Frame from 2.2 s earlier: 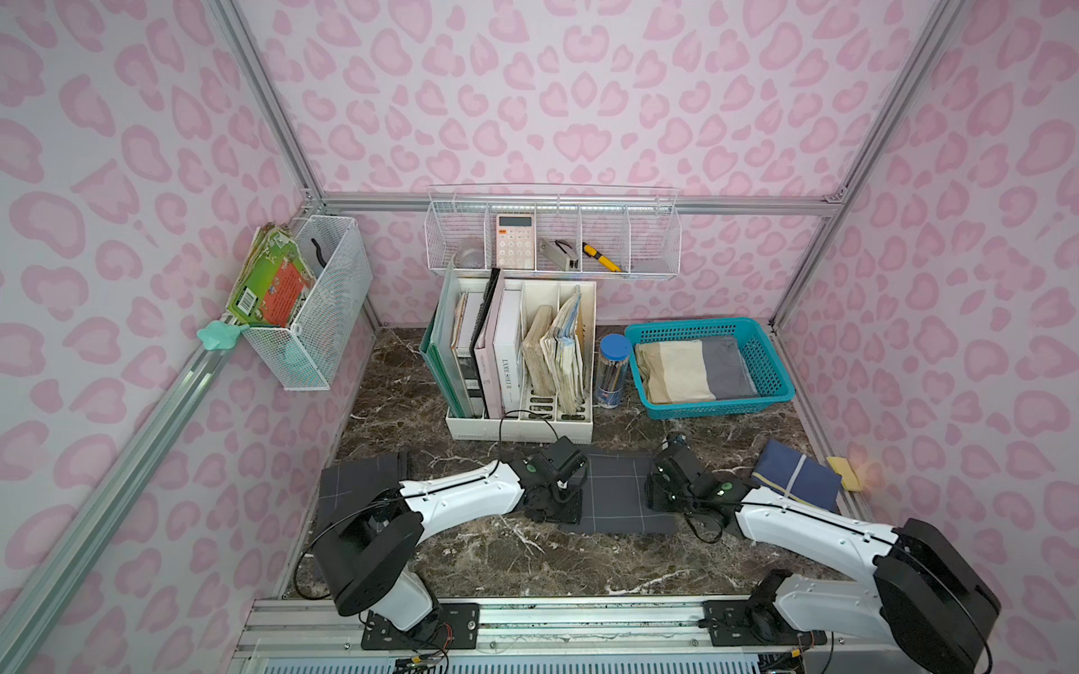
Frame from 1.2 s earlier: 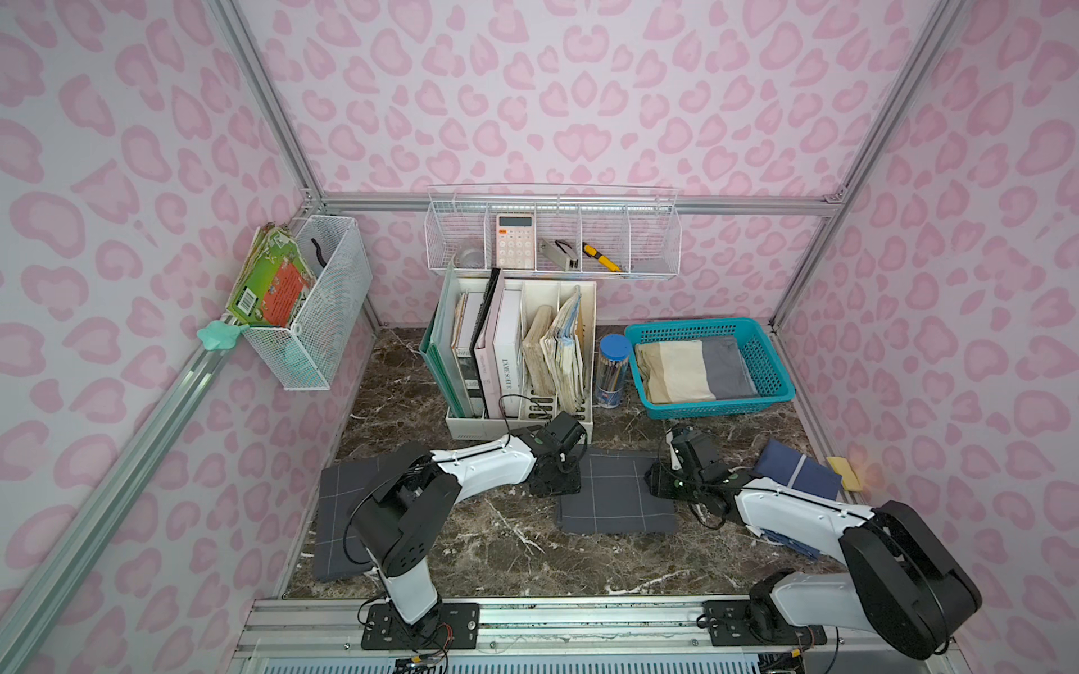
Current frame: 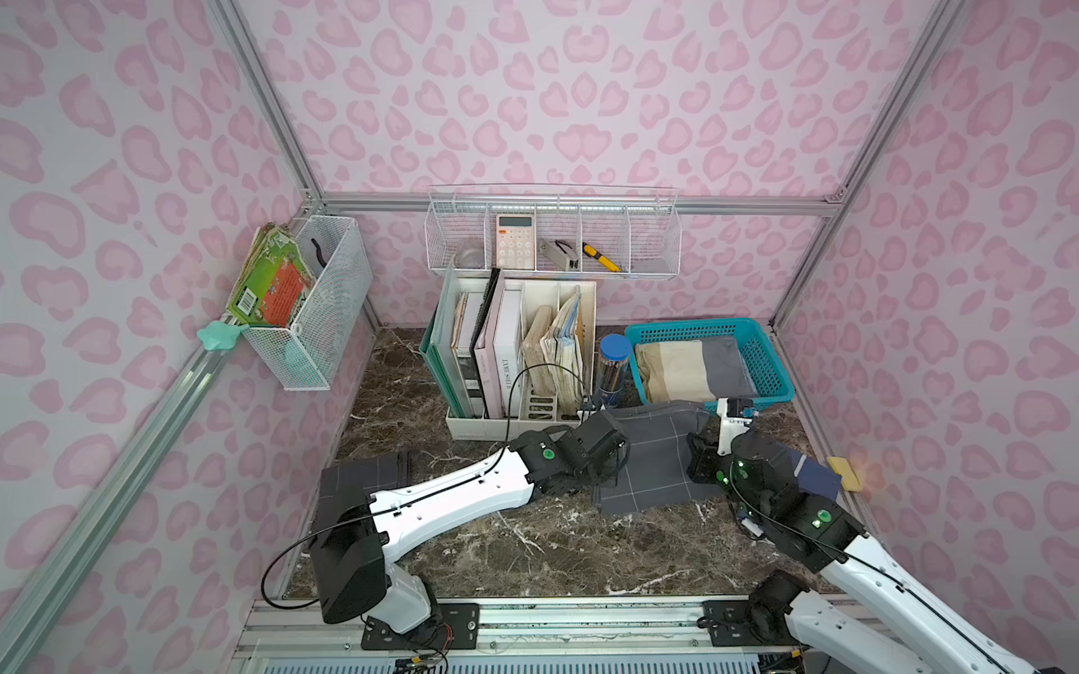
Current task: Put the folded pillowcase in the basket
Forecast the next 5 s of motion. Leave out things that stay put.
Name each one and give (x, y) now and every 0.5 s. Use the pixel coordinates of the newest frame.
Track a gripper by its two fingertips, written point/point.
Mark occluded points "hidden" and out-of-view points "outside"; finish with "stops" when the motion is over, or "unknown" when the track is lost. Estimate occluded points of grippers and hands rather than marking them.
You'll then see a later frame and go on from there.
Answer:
dark gray checked pillowcase: (658, 458) (696, 394) (714, 353) (716, 357) (706, 362) (699, 367) stops
robot's left gripper: (601, 462)/(605, 462) (656, 389)/(660, 390) (678, 346)/(681, 346) (684, 356)/(687, 356) (675, 361)/(678, 361) (664, 365)/(679, 367) (663, 358)/(685, 361) (643, 371)/(679, 379) (582, 381)/(624, 389) (453, 428)/(499, 415) (363, 505)/(399, 465)
robot's right gripper: (690, 436)/(693, 436) (747, 367)/(751, 368) (754, 336)/(757, 337) (746, 340)/(749, 341) (736, 347)/(739, 348) (730, 350)/(737, 353) (721, 337)/(745, 345) (707, 356)/(728, 366) (706, 339)/(736, 349) (662, 366)/(697, 369) (593, 442)/(633, 431)

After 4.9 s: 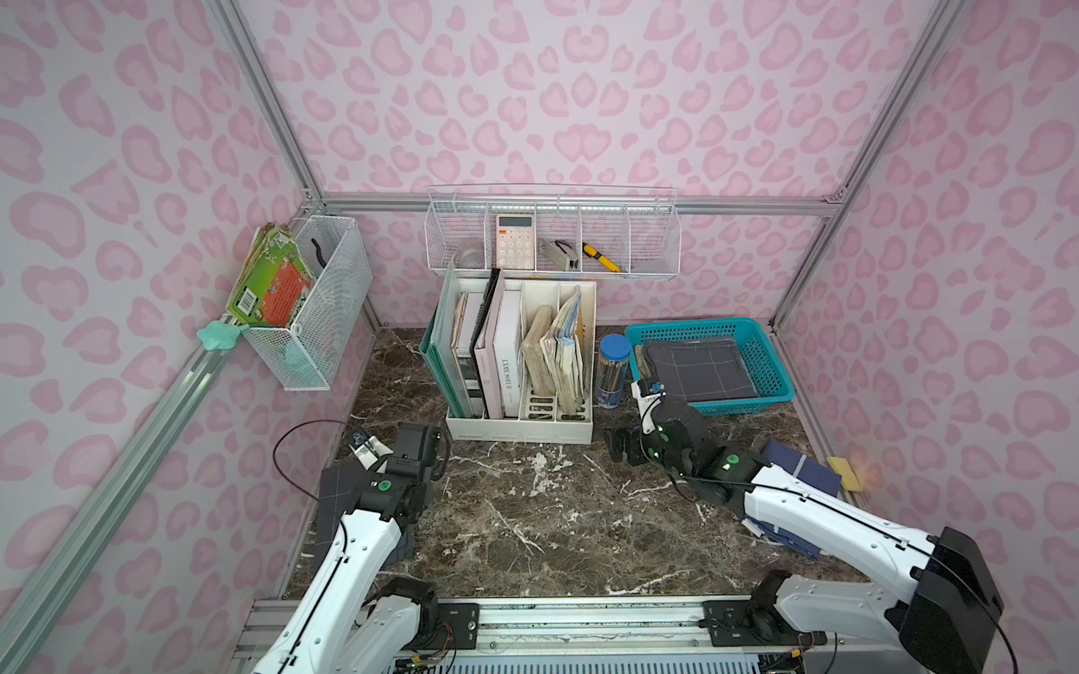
dark gray checked pillowcase: (364, 514) (364, 514) (366, 514) (398, 507) (428, 511) (430, 505) (470, 508) (497, 509) (498, 510) (515, 508) (562, 507)
robot's left gripper: (371, 492)/(410, 456) (365, 527)/(391, 483) (400, 521)/(418, 478) (436, 509)/(458, 470) (441, 506)/(474, 471) (444, 546)/(479, 512) (497, 520)/(536, 498) (526, 492)/(567, 477) (427, 489)/(469, 465) (403, 500)/(449, 475) (426, 498)/(471, 478)
robot's right gripper: (603, 430)/(642, 421) (578, 472)/(618, 458) (592, 469)/(635, 458) (606, 461)/(650, 453) (602, 467)/(645, 457) (603, 473)/(646, 461) (612, 466)/(657, 458) (613, 475)/(656, 467) (538, 508)/(576, 486) (524, 520)/(559, 496) (598, 502)/(636, 487)

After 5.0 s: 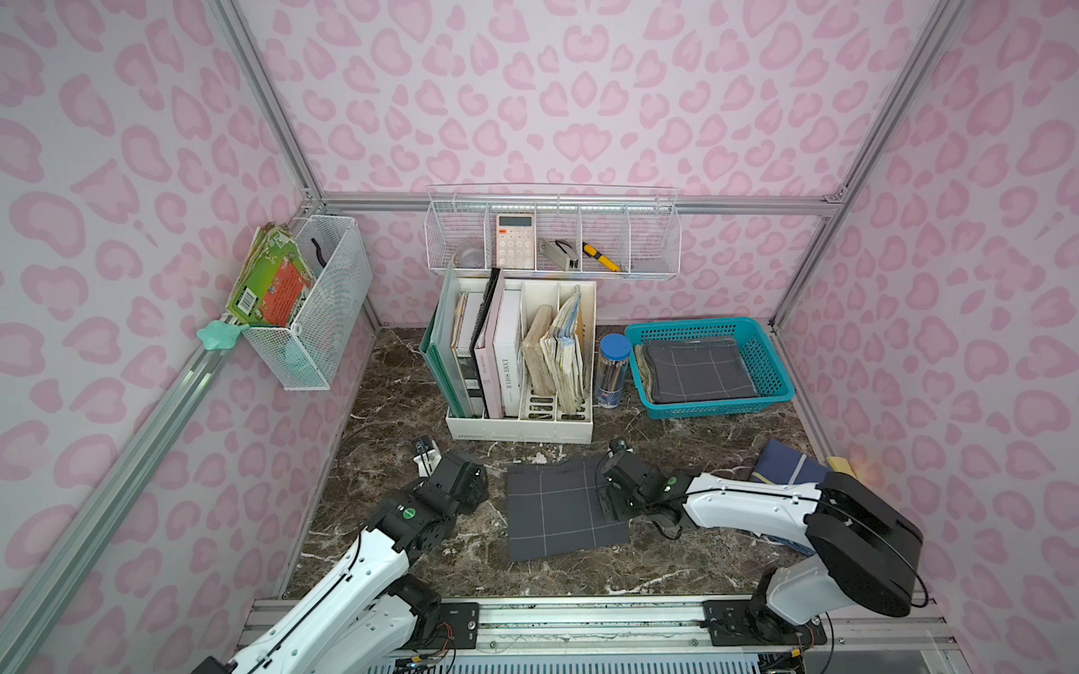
dark gray checked pillowcase: (565, 507) (567, 507) (573, 508) (579, 509) (615, 480) (669, 425) (712, 371) (712, 357) (705, 361) (698, 367) (696, 369)
robot's left gripper: (428, 497)/(473, 477) (470, 504)/(511, 488) (495, 512)/(520, 502) (530, 504)/(532, 504) (570, 473)/(573, 473) (633, 408)/(636, 408) (682, 363)/(685, 363) (684, 345)/(687, 346) (678, 353)/(681, 354) (665, 357)/(668, 357) (654, 349)/(679, 352)
robot's right gripper: (602, 500)/(640, 486) (593, 481)/(629, 472) (592, 487)/(620, 480) (610, 487)/(618, 485) (647, 463)/(649, 463) (729, 397)/(731, 397) (762, 346)/(765, 347) (756, 336)/(759, 337) (744, 343)/(746, 343) (738, 348)/(740, 349) (731, 335)/(758, 345)

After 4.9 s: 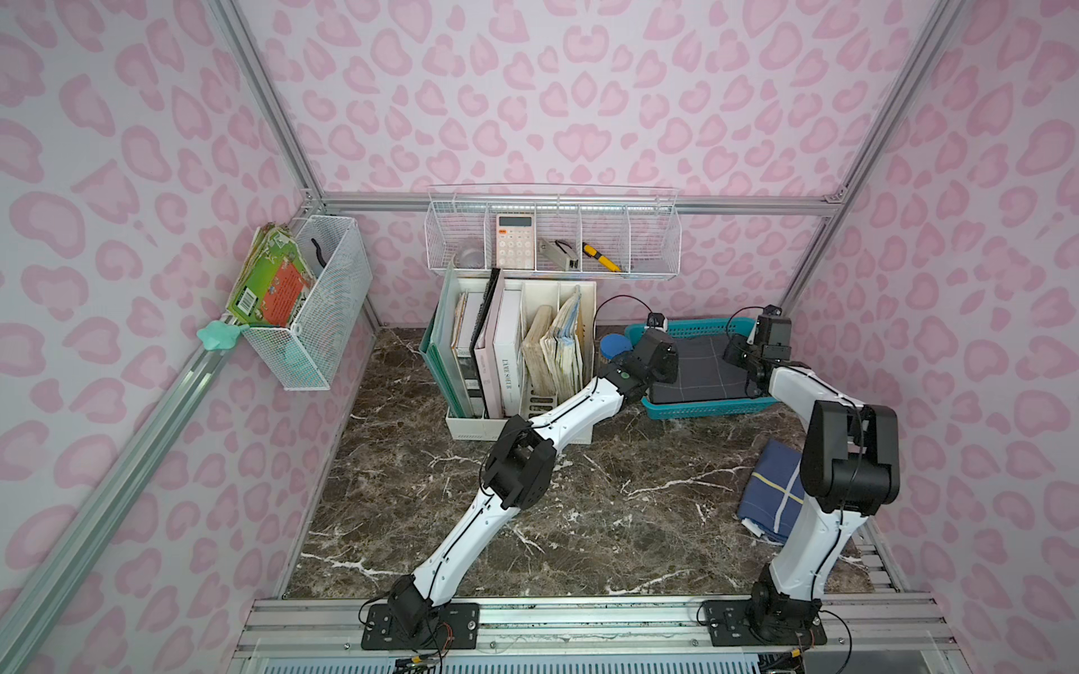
navy striped pillowcase: (789, 497) (789, 497) (789, 497) (789, 497) (782, 495) (745, 487) (704, 482) (698, 483) (672, 487) (646, 492) (653, 495)
robot's left gripper: (655, 353)/(676, 355) (662, 344)/(695, 351) (668, 364)/(711, 383) (587, 418)/(631, 433) (527, 461)/(573, 467) (508, 469)/(554, 472) (508, 475)/(553, 477) (510, 473)/(555, 475) (498, 474)/(543, 472) (560, 460)/(594, 465) (612, 453)/(639, 460)
robot's right gripper: (729, 342)/(751, 351) (745, 328)/(778, 343) (763, 354)/(801, 375) (742, 411)/(779, 432) (732, 462)/(767, 485) (670, 459)/(706, 474) (667, 457)/(703, 471) (664, 459)/(698, 466) (612, 480)/(640, 473) (647, 490)/(674, 490) (658, 509)/(680, 513)

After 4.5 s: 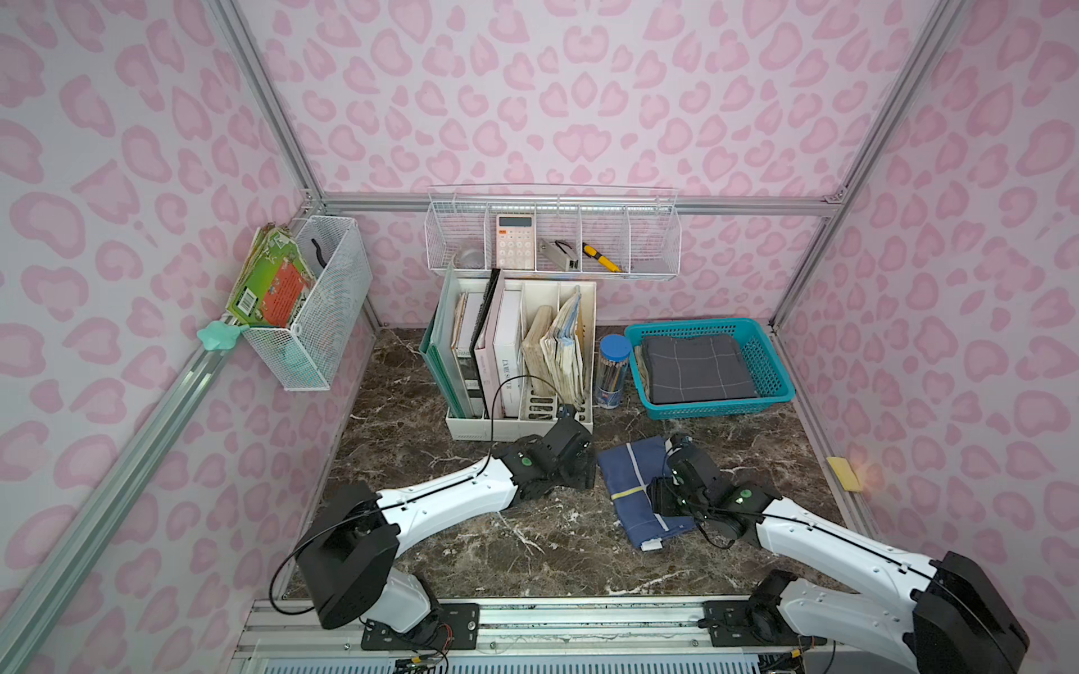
navy striped pillowcase: (646, 492) (653, 495) (661, 499) (663, 501) (659, 502) (659, 501) (663, 491) (691, 449) (710, 399) (710, 367) (703, 364)
robot's left gripper: (560, 460)/(593, 465) (612, 453)/(639, 460) (610, 484)/(630, 490) (607, 490)/(635, 499) (602, 464)/(637, 471) (610, 465)/(631, 470) (627, 464)/(628, 465) (643, 432)/(645, 432) (680, 381)/(682, 382) (685, 344)/(688, 345) (673, 349)/(675, 349)
robot's right gripper: (647, 490)/(674, 490) (658, 509)/(680, 513) (680, 491)/(702, 501) (678, 459)/(703, 467) (693, 473)/(720, 484) (691, 484)/(711, 494) (698, 474)/(700, 475) (727, 425)/(728, 426) (759, 370)/(761, 371) (758, 338)/(760, 338) (741, 341)/(743, 342)

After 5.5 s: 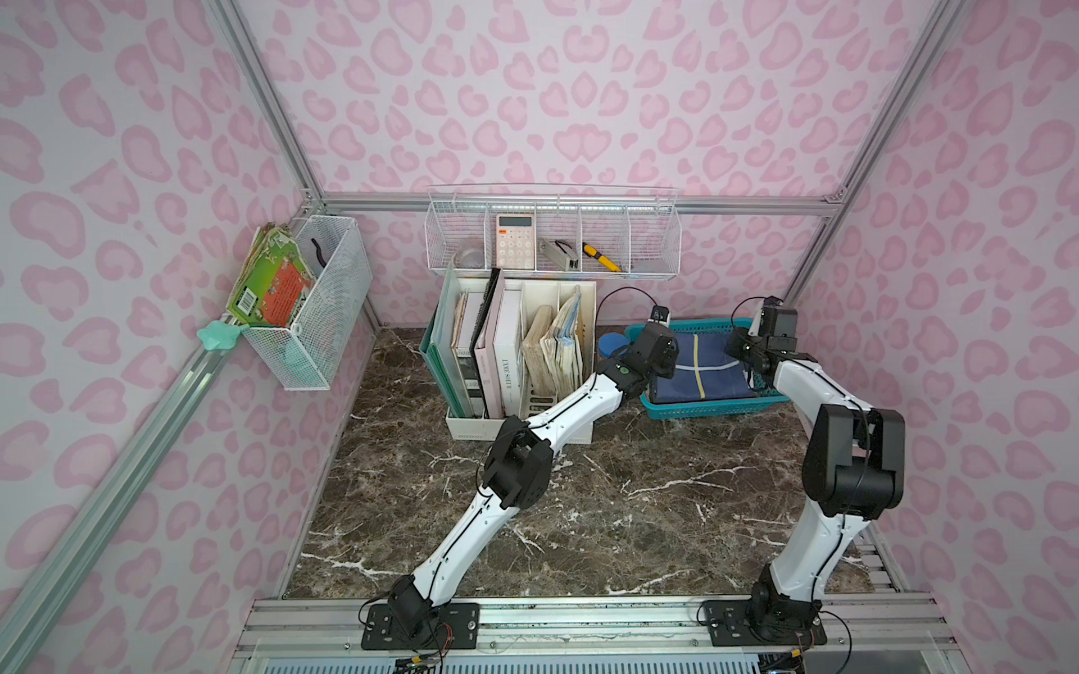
robot's left gripper: (657, 345)/(670, 348) (672, 334)/(698, 341) (667, 347)/(708, 364) (582, 388)/(630, 405) (482, 435)/(532, 440) (396, 453)/(445, 438) (397, 448)/(442, 436) (404, 431)/(448, 423) stops
robot's right gripper: (731, 337)/(742, 342) (733, 326)/(762, 338) (750, 317)/(788, 331) (734, 354)/(775, 364) (696, 422)/(732, 421) (702, 421)/(745, 415) (705, 418)/(752, 415) (716, 420)/(763, 420) (712, 421)/(756, 420) (715, 407)/(759, 407) (716, 409)/(760, 410)

